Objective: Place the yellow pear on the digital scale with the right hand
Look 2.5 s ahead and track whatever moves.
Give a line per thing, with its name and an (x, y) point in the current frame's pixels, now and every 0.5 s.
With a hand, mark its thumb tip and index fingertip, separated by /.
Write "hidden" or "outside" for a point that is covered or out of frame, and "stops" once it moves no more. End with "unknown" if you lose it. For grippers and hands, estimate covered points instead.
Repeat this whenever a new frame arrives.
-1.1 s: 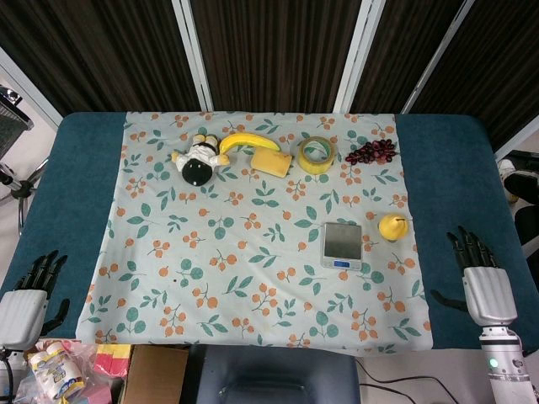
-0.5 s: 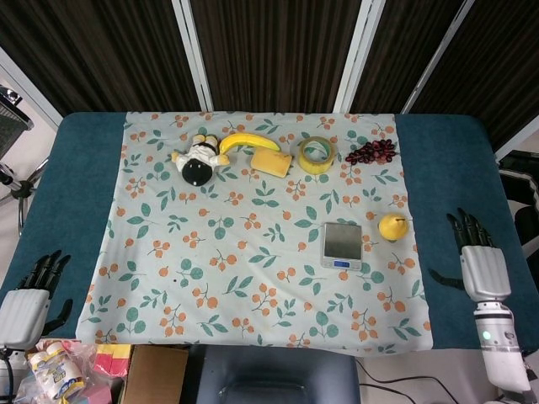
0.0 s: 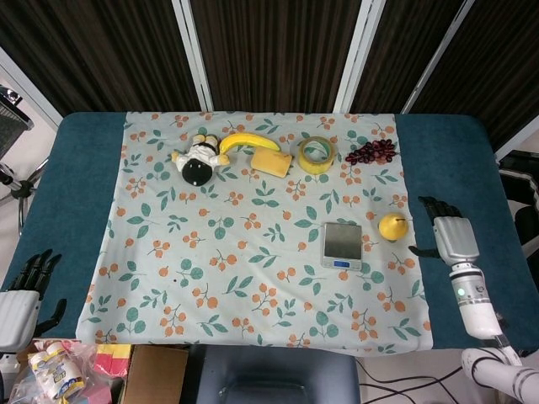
yellow pear: (393, 226) (393, 226) (391, 225) (366, 232) (351, 238) (348, 239)
left robot hand: (64, 300)/(61, 255) (63, 302)/(61, 258) (64, 305)/(63, 262) stops
right robot hand: (410, 247)/(419, 198) (390, 241)/(396, 206) (383, 237)/(391, 210) (361, 247)/(365, 217) (348, 255)/(349, 216) (349, 258)/(349, 208)

